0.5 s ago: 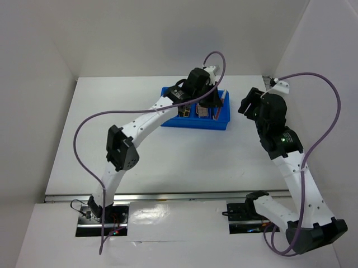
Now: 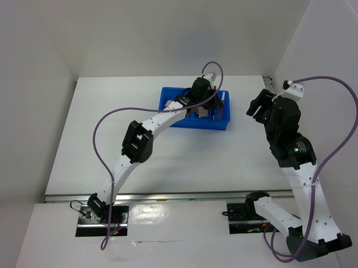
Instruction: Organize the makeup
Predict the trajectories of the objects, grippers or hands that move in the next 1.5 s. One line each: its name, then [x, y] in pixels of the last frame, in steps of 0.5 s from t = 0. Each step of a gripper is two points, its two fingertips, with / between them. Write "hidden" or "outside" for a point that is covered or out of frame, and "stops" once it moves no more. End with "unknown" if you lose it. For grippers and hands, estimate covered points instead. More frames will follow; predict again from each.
robot's left gripper: [222, 106]/[222, 106] [216, 103]/[228, 102] [207, 94]/[222, 96] [131, 111]/[150, 110]
robot's right gripper: [253, 101]/[269, 107] [250, 104]/[267, 111] [242, 107]/[262, 115] [236, 115]/[254, 125]

